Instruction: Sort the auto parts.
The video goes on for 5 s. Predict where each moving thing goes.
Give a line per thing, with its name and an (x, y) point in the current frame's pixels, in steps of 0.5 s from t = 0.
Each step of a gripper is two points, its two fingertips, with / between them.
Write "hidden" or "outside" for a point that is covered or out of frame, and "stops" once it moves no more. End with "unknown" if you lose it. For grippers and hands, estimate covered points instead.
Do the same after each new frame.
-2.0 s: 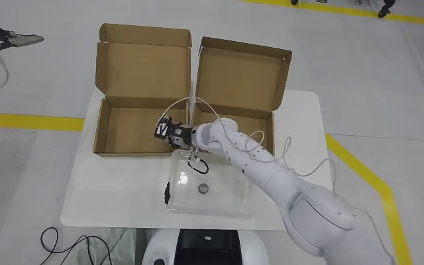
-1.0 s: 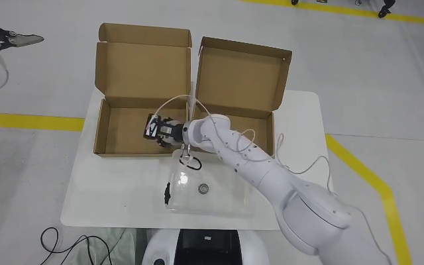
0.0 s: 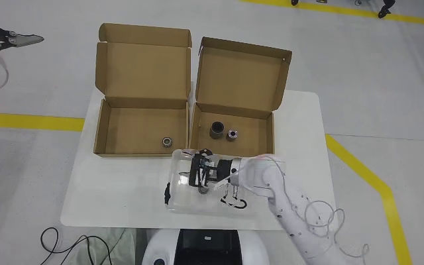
metal ball bearing: (203, 189) (203, 189) (203, 189) (203, 189) hidden (204, 180) (204, 179) (205, 178) (207, 178) (207, 180) hidden
robot's right gripper: (180, 176)/(184, 152) (193, 193)/(195, 169) (200, 198)/(202, 177) (201, 200)/(202, 178) (201, 199)/(202, 179) (201, 186)/(201, 181) (202, 184)/(203, 179) (203, 182)/(204, 177) (206, 183)/(207, 179) (204, 189)/(208, 175) (203, 199)/(210, 167)

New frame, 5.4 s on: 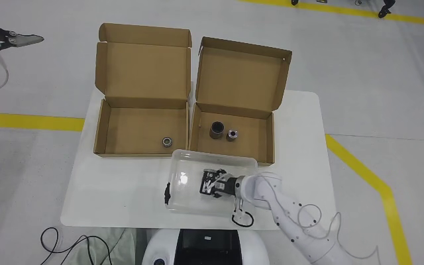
robot's right gripper: (202, 189)/(206, 173) (203, 182)/(203, 179) (203, 182)/(203, 179) (203, 182)/(203, 179) (203, 182)/(203, 179) (203, 182)/(203, 179) (202, 184)/(204, 176) (202, 200)/(210, 163) (201, 201)/(208, 162) (202, 192)/(207, 169) (201, 182)/(202, 177)

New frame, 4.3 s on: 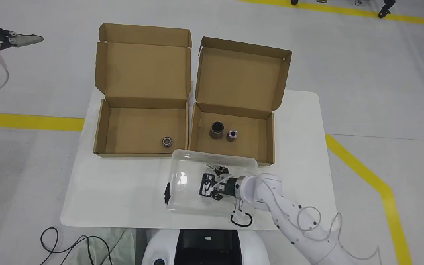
metal ball bearing: hidden hidden (204, 177) (198, 166) (191, 152) (179, 140) (177, 138) (176, 137) (169, 138) (168, 132) hidden
robot's right gripper: (202, 198)/(210, 164) (202, 185)/(204, 176) (200, 181)/(201, 176) (195, 170)/(196, 165) (189, 157)/(190, 151) (176, 148)/(177, 140) (173, 146)/(175, 138) (172, 145)/(174, 137) (166, 145)/(167, 138) (165, 135)/(167, 130) (161, 133)/(162, 129)

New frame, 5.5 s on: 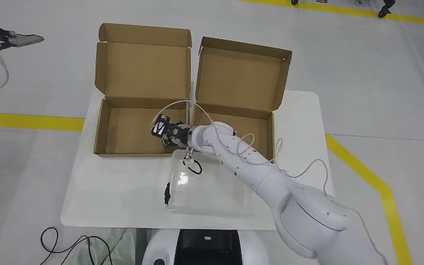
robot's right gripper: (162, 134)/(164, 130) (155, 145)/(164, 122) (148, 142)/(156, 112) (155, 149)/(165, 108) (192, 151)/(210, 112) (233, 153)/(261, 121) (259, 160)/(294, 132) (289, 172)/(330, 150) (302, 182)/(350, 163) (304, 186)/(354, 166) (304, 186)/(354, 166)

